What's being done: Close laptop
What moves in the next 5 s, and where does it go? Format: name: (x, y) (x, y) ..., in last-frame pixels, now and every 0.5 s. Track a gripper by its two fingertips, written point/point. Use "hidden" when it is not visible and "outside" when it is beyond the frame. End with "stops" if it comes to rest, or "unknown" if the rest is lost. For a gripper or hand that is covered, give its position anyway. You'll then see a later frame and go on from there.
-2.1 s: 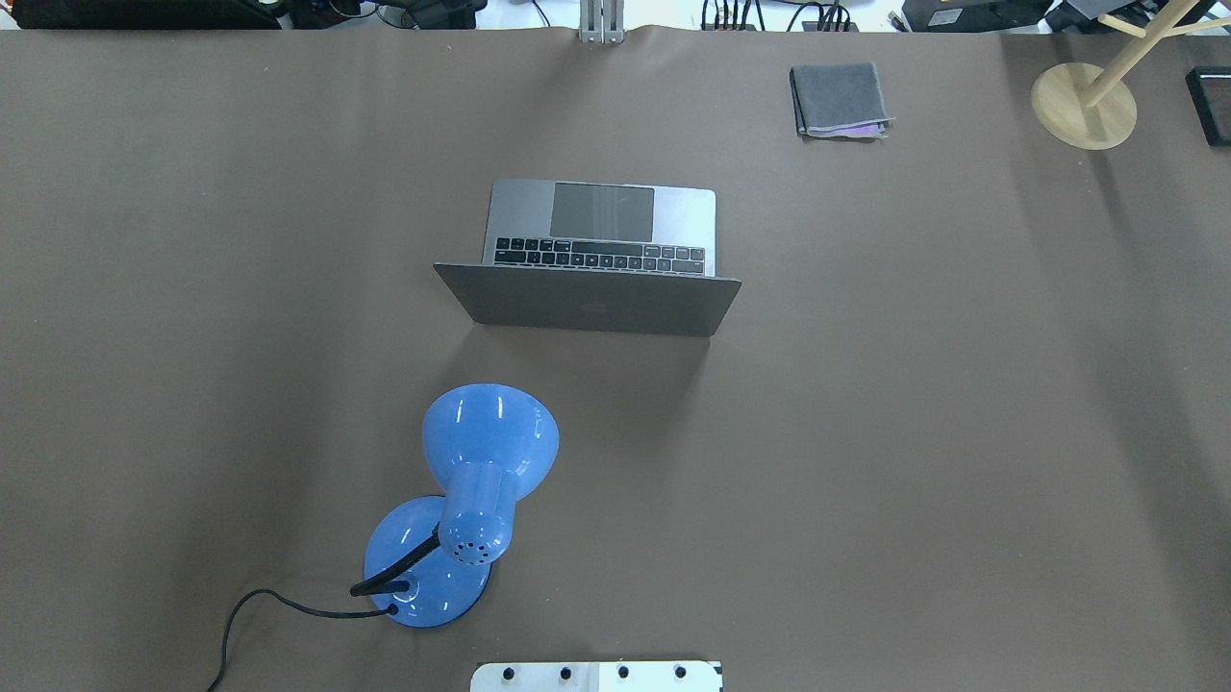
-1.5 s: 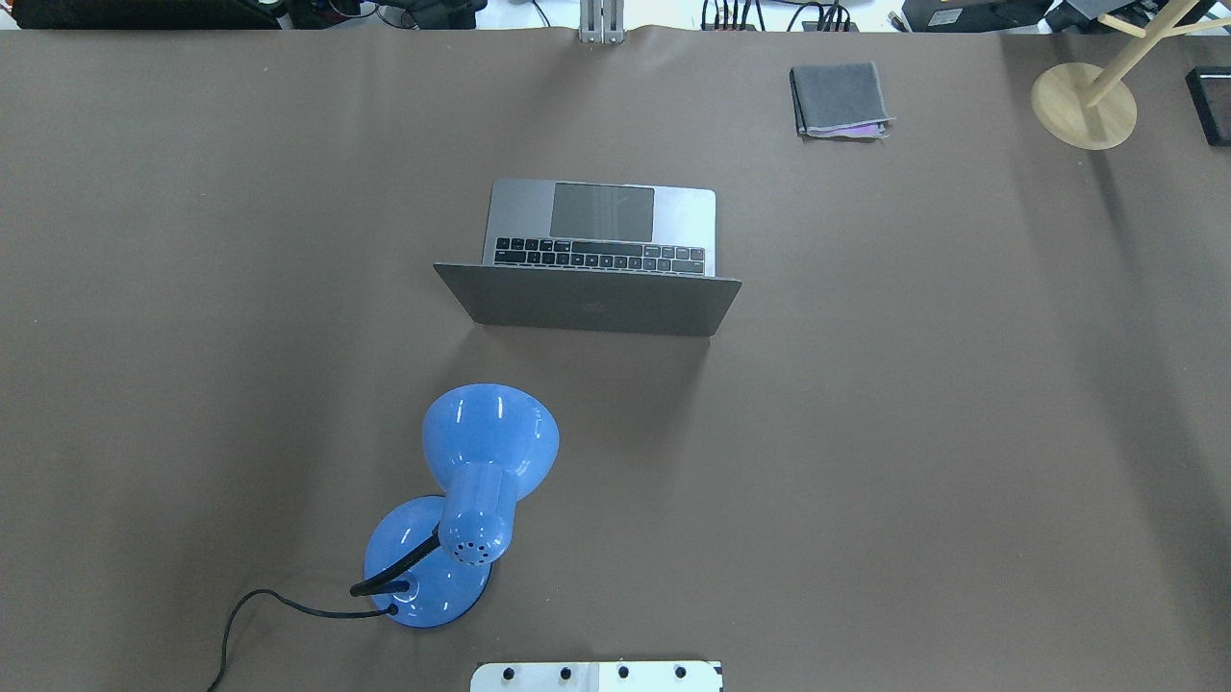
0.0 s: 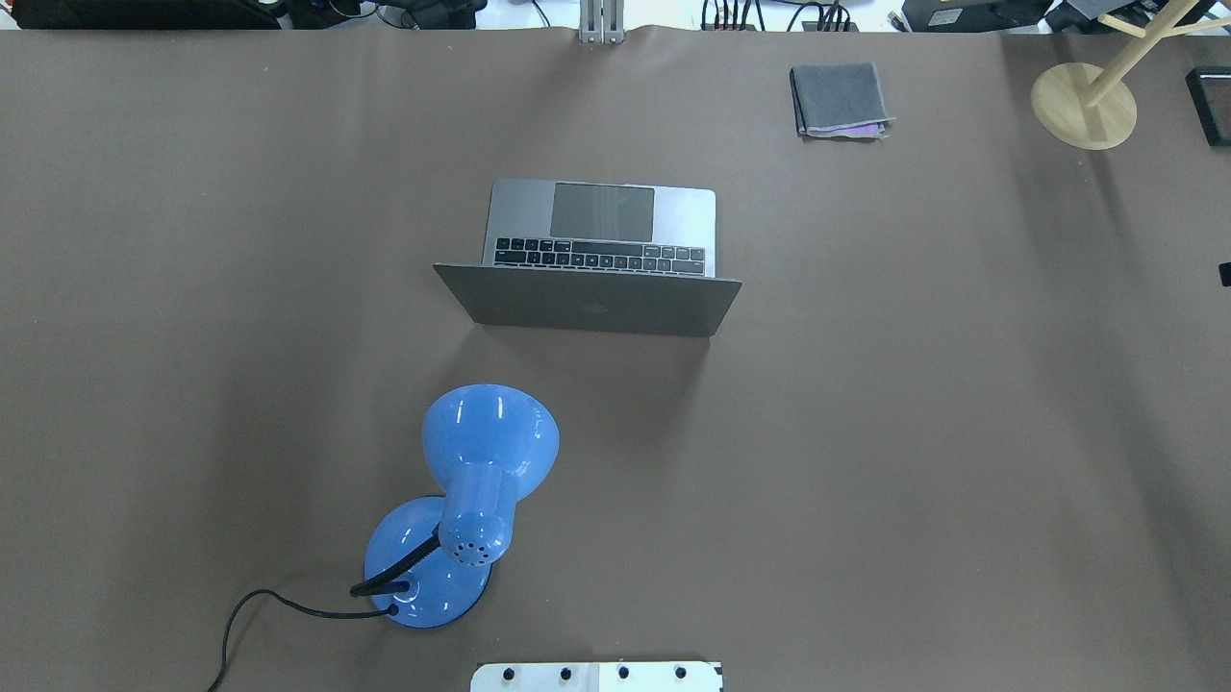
robot's left gripper: outside (104, 224)/(144, 238) (268, 276)/(286, 277) (403, 320)/(403, 320) (472, 338)/(472, 338) (474, 339)/(474, 339) (480, 325)/(480, 325) (476, 293)/(476, 293) (481, 262)/(481, 262) (482, 241)/(482, 241) (485, 224)/(485, 224)
robot's right gripper: (1216, 275)/outside (1081, 302)/(1126, 305) (948, 326)/(950, 327) (821, 349)/(821, 349) (732, 362)/(732, 362) (706, 337)/(706, 337) (698, 319)/(698, 319) (700, 311)/(700, 311) (713, 286)/(713, 286) (711, 258)/(711, 258) (715, 245)/(715, 245)

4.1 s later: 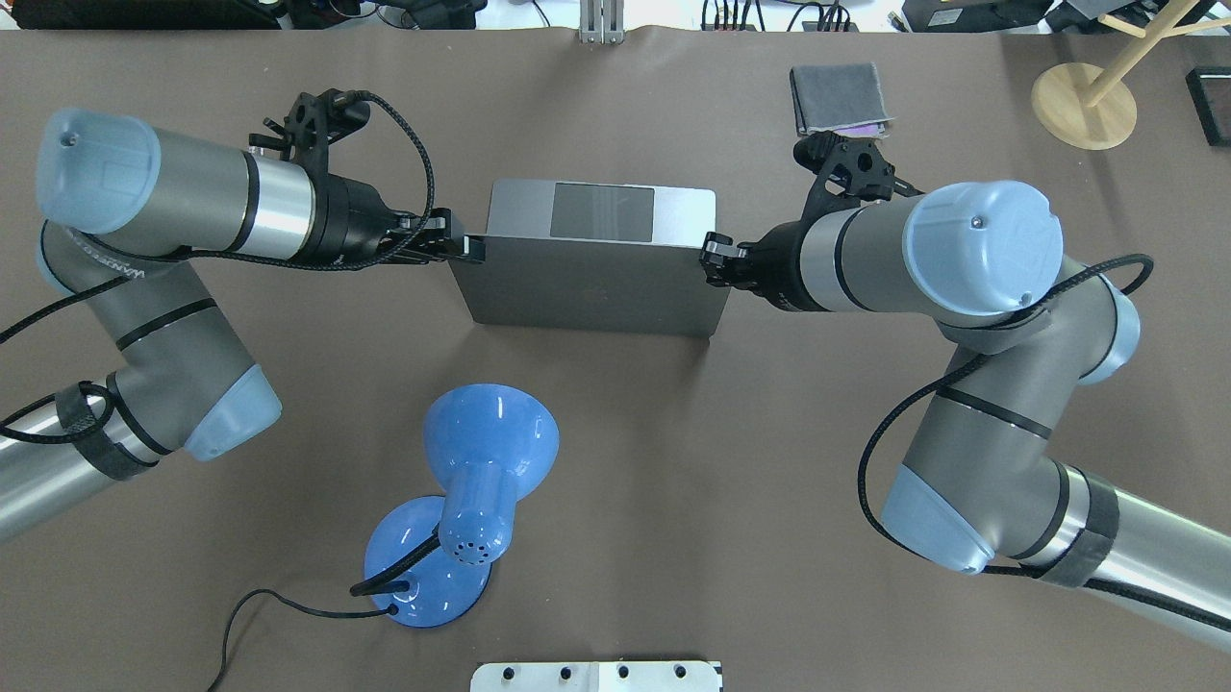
robot's left gripper: (482, 254)/(482, 254) (483, 238)/(483, 238) (485, 218)/(485, 218) (486, 188)/(486, 188) (495, 175)/(495, 175) (493, 182)/(493, 182) (498, 192)/(498, 192) (512, 191)/(512, 191) (451, 179)/(455, 180) (244, 125)/(316, 148) (56, 118)/(129, 153)
robot's right gripper: (712, 276)/(712, 276) (713, 255)/(713, 255) (718, 241)/(718, 241) (724, 234)/(724, 234) (724, 233)/(724, 233) (726, 234)/(726, 234) (728, 234)/(728, 234) (731, 217)/(731, 217) (796, 200)/(802, 202) (907, 195)/(962, 197) (1087, 237)/(1166, 225)

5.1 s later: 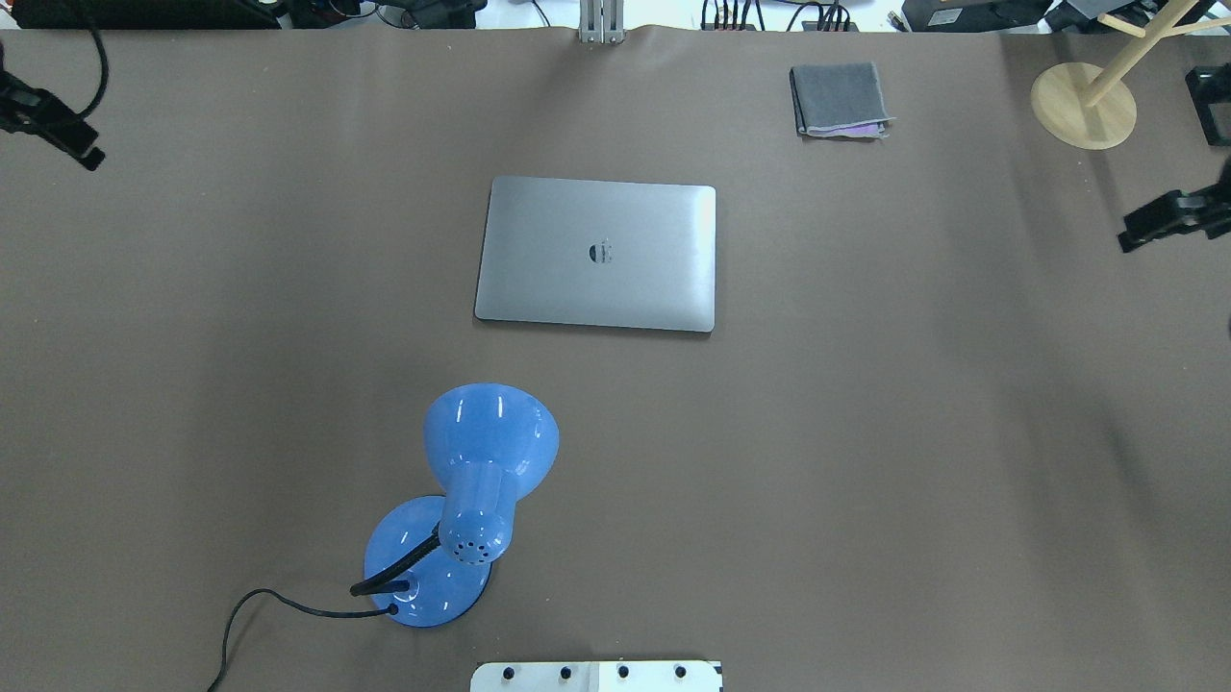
robot's left gripper: (21, 127)/(94, 162) outside outside outside outside outside stops
robot's right gripper: (1125, 246)/(1204, 233) outside outside outside stops

